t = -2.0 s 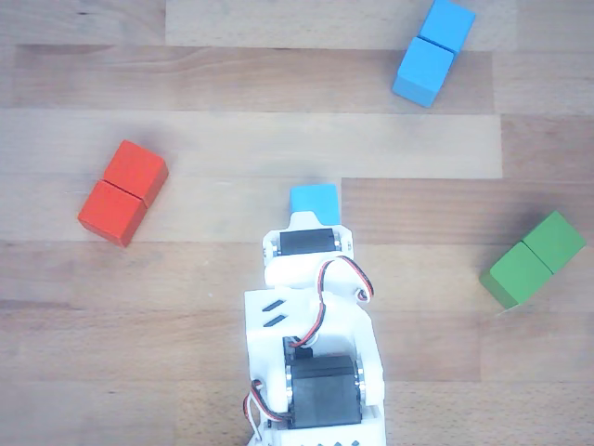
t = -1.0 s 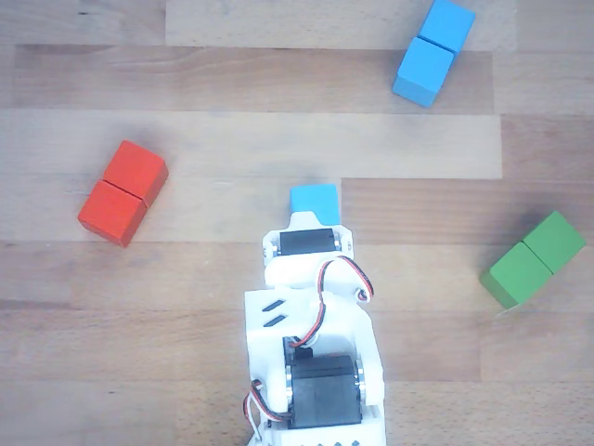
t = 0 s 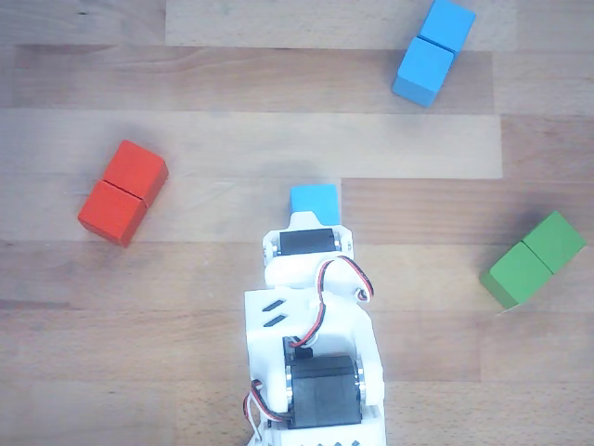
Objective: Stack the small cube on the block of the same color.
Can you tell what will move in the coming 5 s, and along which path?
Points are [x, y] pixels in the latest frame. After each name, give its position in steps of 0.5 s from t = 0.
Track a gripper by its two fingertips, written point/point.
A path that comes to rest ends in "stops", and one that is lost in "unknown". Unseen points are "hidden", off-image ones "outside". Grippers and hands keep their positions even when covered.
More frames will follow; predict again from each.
gripper: [308, 247]/[309, 258] [308, 247]/[309, 258] [310, 230]/[311, 242] [308, 210]/[310, 222] [318, 206]/[322, 252] [313, 164]/[324, 249] [312, 167]/[321, 240] [312, 172]/[320, 235] [315, 189]/[320, 233] [346, 134]/[349, 179] [378, 79]/[378, 125]

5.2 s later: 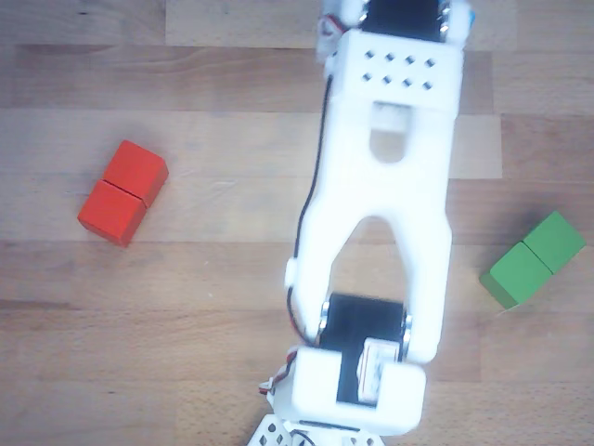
gripper: [391, 58]/[390, 103] [414, 42]/[412, 88] [437, 27]/[435, 74] [441, 20]/[439, 68] [442, 7]/[439, 68] [465, 6]/[460, 73] [470, 27]/[464, 91] [437, 77]/[432, 129] [379, 144]/[377, 178] [309, 216]/[311, 230] [311, 238]/[313, 250]

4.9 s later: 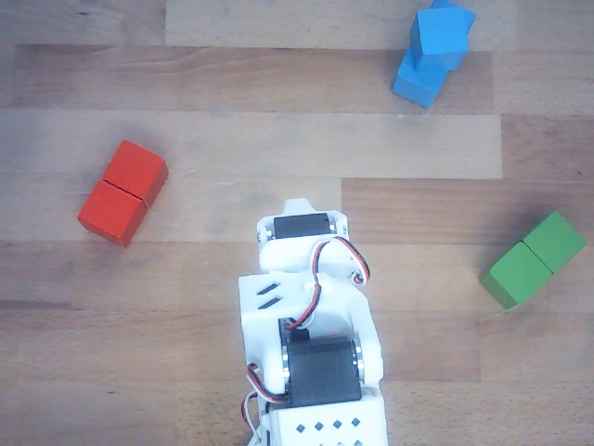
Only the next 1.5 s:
gripper: [303, 237]/[304, 249] [325, 243]/[326, 254] stops

